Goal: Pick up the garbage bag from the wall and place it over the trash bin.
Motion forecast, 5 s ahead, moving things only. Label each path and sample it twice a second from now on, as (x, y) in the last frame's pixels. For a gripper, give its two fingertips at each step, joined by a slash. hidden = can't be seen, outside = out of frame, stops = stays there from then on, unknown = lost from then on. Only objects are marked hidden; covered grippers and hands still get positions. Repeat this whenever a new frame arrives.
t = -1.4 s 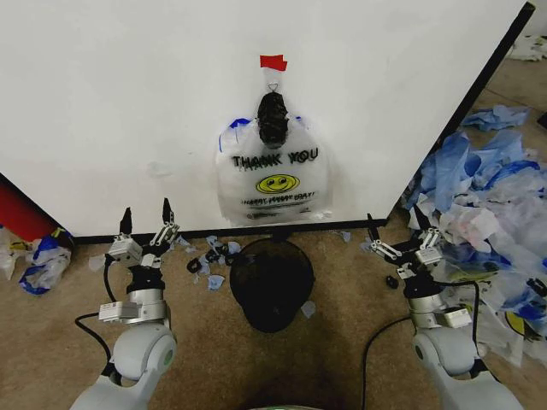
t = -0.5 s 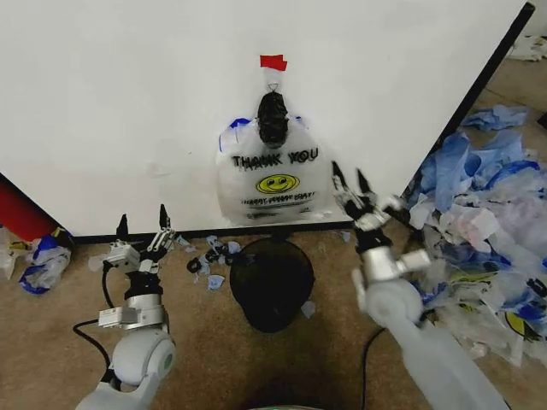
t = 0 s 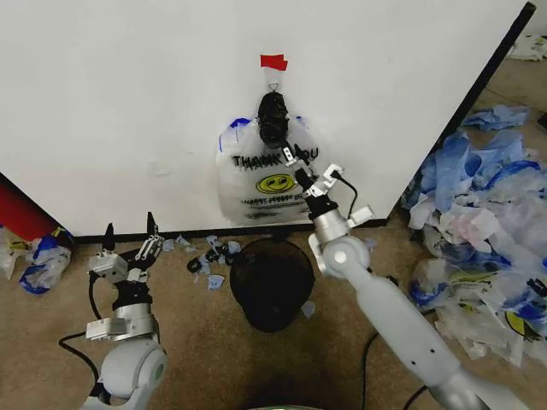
translucent smiley plastic bag with blue handles: (273, 169) (273, 169) (273, 169) (273, 169) (273, 169) (273, 169) (273, 169) (274, 167) (277, 164) (283, 165) (291, 169)
robot's left gripper: (112, 224)/(148, 213) (113, 227)/(149, 215) (115, 230)/(151, 219) (117, 236)/(152, 224) (120, 240)/(156, 229) (121, 243)/(157, 232) (122, 244)/(158, 233) (119, 242)/(155, 231) (120, 240)/(156, 229) (122, 240)/(158, 229) (124, 236)/(160, 225)
robot's right gripper: (297, 144)/(286, 137) (283, 139)/(271, 130) (270, 140)/(257, 131) (273, 136)/(259, 129) (276, 132)/(265, 126) (273, 127)/(269, 125) (277, 128)/(277, 128) (282, 136)/(282, 136) (293, 169)/(293, 169) (305, 193)/(305, 193) (314, 216)/(314, 216)

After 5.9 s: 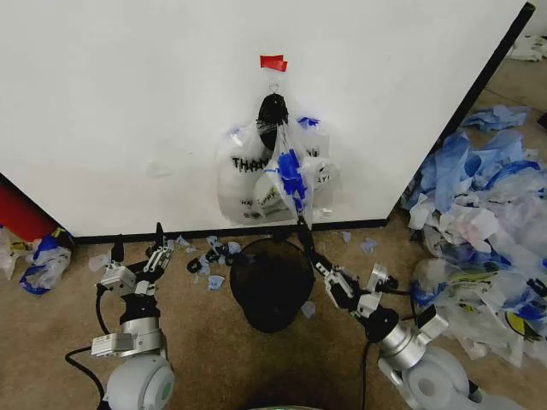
translucent smiley plastic bag with blue handles: (292, 177) (294, 183) (294, 186) (295, 188) (293, 191) (292, 193) (289, 195) (286, 195) (283, 195) (279, 195) (276, 195)
robot's left gripper: (121, 236)/(157, 225) (121, 237)/(157, 226) (122, 235)/(158, 224) (124, 232)/(159, 221) (128, 231)/(163, 221) (131, 232)/(165, 221) (133, 228)/(168, 219) (177, 209)/(211, 210) (212, 199)/(245, 209) (239, 209)/(272, 229) (233, 176)/(266, 197)
robot's right gripper: (310, 251)/(310, 251) (303, 267)/(303, 267) (301, 280)/(301, 280) (305, 290)/(305, 291) (305, 310)/(304, 310) (302, 317)/(302, 317) (318, 255)/(318, 255) (311, 269)/(311, 269) (303, 270)/(303, 270) (285, 272)/(285, 272) (274, 275)/(274, 275)

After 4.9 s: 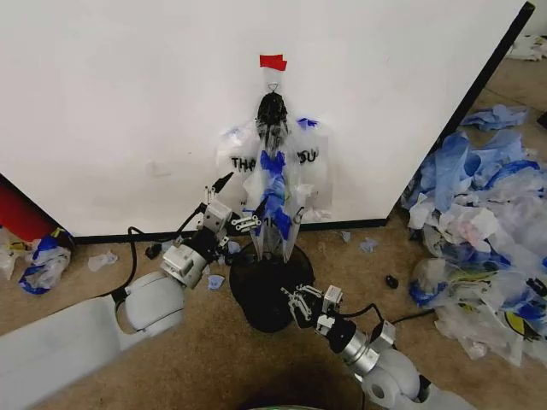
robot's left gripper: (233, 175)/(266, 197) (244, 151)/(283, 174) (266, 188)/(301, 208) (255, 190)/(287, 210) (249, 187)/(280, 208) (244, 186)/(274, 206) (236, 184)/(267, 203) (241, 179)/(273, 197) (246, 175)/(280, 192) (250, 180)/(274, 191) (257, 185)/(262, 188)

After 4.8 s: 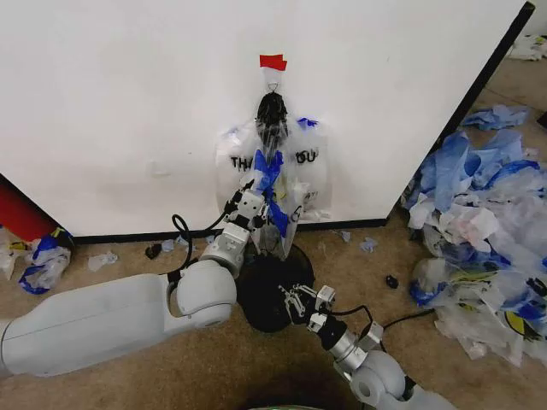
translucent smiley plastic bag with blue handles: (274, 193) (272, 191) (265, 187) (258, 185) (253, 186) (251, 187) (250, 187) (250, 186) stops
robot's left gripper: (254, 182)/(266, 188) (253, 186)/(253, 186) (235, 175)/(235, 175) (230, 171)/(230, 171) (220, 167)/(220, 167) (221, 169)/(221, 169) stops
robot's right gripper: (274, 274)/(274, 275) (272, 271)/(272, 272) (279, 267)/(279, 267) (313, 247)/(306, 254) (332, 184)/(310, 191) (285, 179)/(259, 184) (261, 187)/(238, 189) (256, 189)/(236, 190) (250, 189)/(235, 189) (249, 189)/(234, 190) (244, 193)/(233, 195)

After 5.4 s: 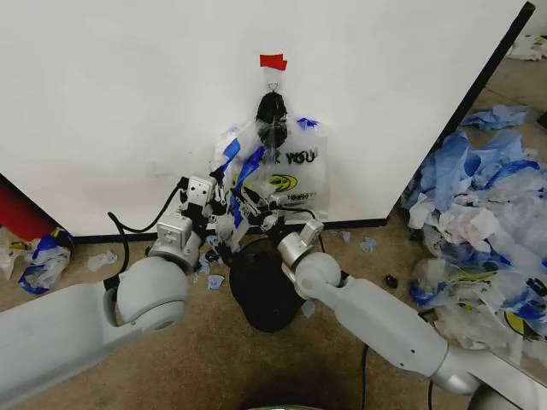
translucent smiley plastic bag with blue handles: (245, 184) (243, 182) (241, 180) (243, 181) (252, 182) (264, 178) (263, 173) (265, 186) (268, 199) (270, 211) (271, 227)
robot's left gripper: (221, 169)/(221, 169) (225, 174)/(225, 175) (224, 177)/(224, 177) (223, 179)/(223, 179) (218, 178)/(218, 178) (196, 166)/(196, 166) (190, 162)/(190, 162) (199, 186)/(199, 186) (210, 197)/(210, 197) (218, 199)/(218, 199) (216, 207)/(216, 207)
robot's right gripper: (244, 188)/(234, 189) (240, 188)/(230, 189) (234, 185)/(233, 185) (241, 180)/(241, 180) (273, 178)/(273, 178) (327, 169)/(327, 169) (327, 178)/(326, 178) (327, 190)/(327, 190) (328, 196)/(328, 196) (324, 204)/(324, 204) (325, 205)/(325, 206)

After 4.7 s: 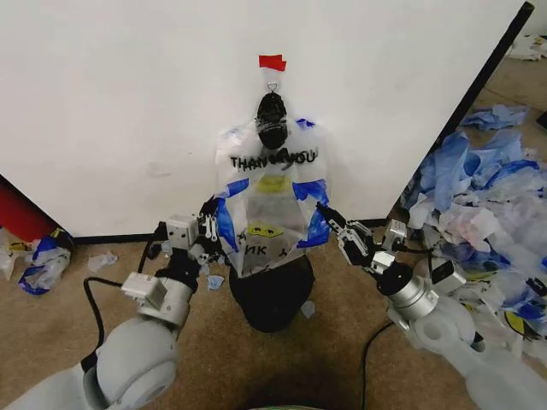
translucent smiley plastic bag with blue handles: (270, 215) (269, 232) (258, 238) (256, 237) (256, 249) (256, 262) (265, 276) (277, 290) (284, 300) (282, 301) (276, 304)
robot's left gripper: (216, 196)/(216, 196) (214, 218)/(215, 218) (187, 220)/(188, 220) (178, 223)/(178, 223) (185, 244)/(185, 244) (196, 244)/(196, 244) (208, 264)/(209, 264) (221, 289)/(221, 289) (230, 305)/(230, 305) (228, 300)/(228, 300) (227, 301)/(227, 301)
robot's right gripper: (323, 207)/(323, 207) (326, 214)/(326, 214) (319, 223)/(319, 223) (327, 212)/(327, 212) (321, 226)/(321, 226) (304, 240)/(304, 240) (321, 243)/(321, 243) (338, 274)/(338, 274) (343, 282)/(343, 282) (337, 286)/(337, 287) (329, 289)/(328, 289)

